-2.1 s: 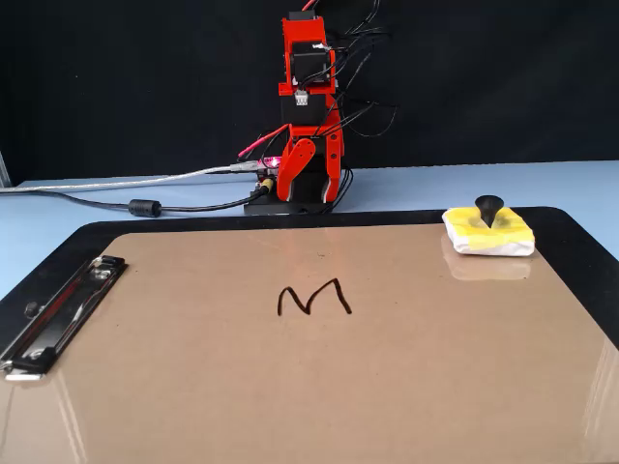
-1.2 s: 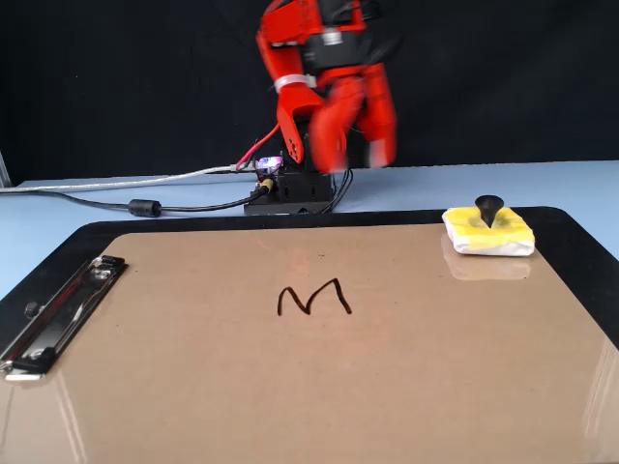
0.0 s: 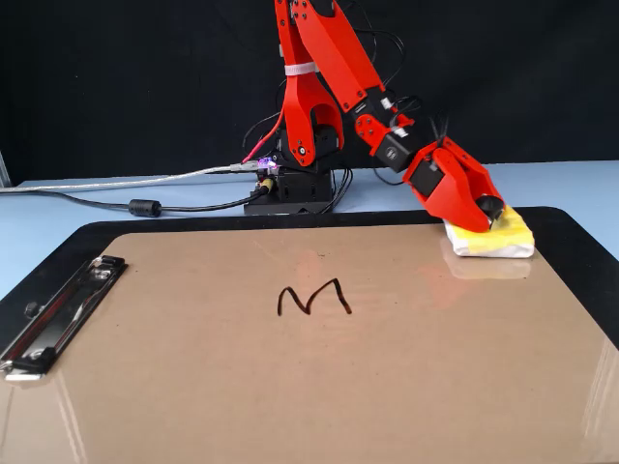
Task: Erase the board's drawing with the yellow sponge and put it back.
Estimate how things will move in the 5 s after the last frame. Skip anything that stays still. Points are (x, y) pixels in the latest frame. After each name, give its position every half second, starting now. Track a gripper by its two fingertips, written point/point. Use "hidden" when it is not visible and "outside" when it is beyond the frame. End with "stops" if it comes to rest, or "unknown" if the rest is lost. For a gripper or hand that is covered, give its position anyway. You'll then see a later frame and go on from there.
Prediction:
yellow sponge with black knob: (489, 232) (434, 213) (369, 247) (302, 294) (286, 287) (299, 267) (318, 264) (343, 284) (339, 268) (303, 254) (271, 264)
red robot gripper: (486, 229)/(501, 212) (429, 204)/(456, 194) (358, 237)/(391, 232) (284, 284)/(320, 285) (267, 277)/(302, 280) (281, 259)/(314, 262) (301, 256)/(334, 257) (327, 277)/(362, 275) (324, 263)/(357, 261) (286, 247)/(317, 248) (251, 255)/(281, 258)

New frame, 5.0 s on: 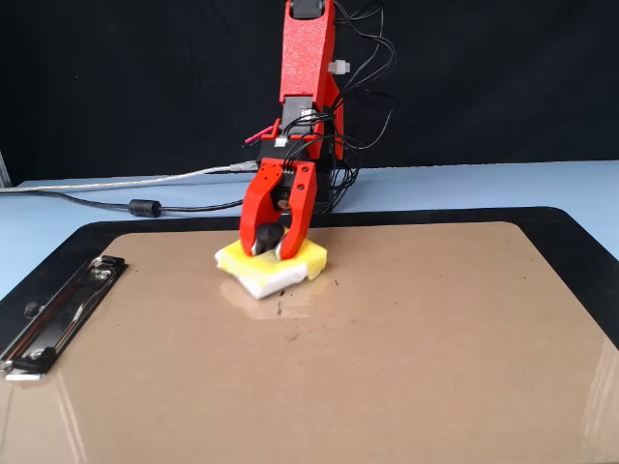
yellow sponge with black knob: (271, 264) (269, 267) (278, 305) (348, 276) (402, 255) (455, 234) (478, 229) (480, 236) stops
red robot gripper: (251, 255)/(281, 258) (248, 256)/(280, 261) (257, 295)/(294, 299) (333, 272)/(368, 269) (392, 253)/(421, 243) (451, 235)/(474, 218) (432, 201)/(462, 185) (361, 158)/(407, 148) (303, 190)/(348, 187) (287, 204)/(330, 205) (286, 205)/(329, 207)

